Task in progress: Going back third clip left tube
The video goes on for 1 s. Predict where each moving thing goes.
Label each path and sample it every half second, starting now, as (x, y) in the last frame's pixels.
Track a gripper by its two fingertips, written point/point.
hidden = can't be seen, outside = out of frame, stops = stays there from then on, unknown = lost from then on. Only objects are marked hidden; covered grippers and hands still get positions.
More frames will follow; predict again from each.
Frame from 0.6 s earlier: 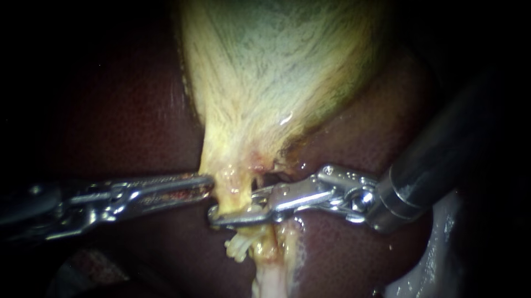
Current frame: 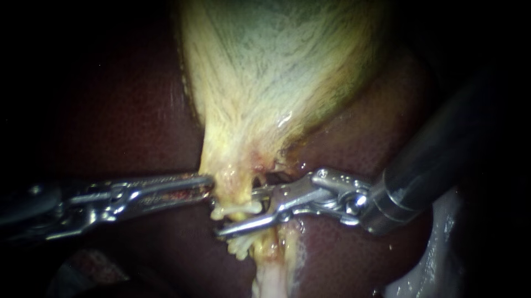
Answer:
right gripper: (224, 196)/(218, 235) (240, 187)/(242, 226) (287, 172)/(292, 216)

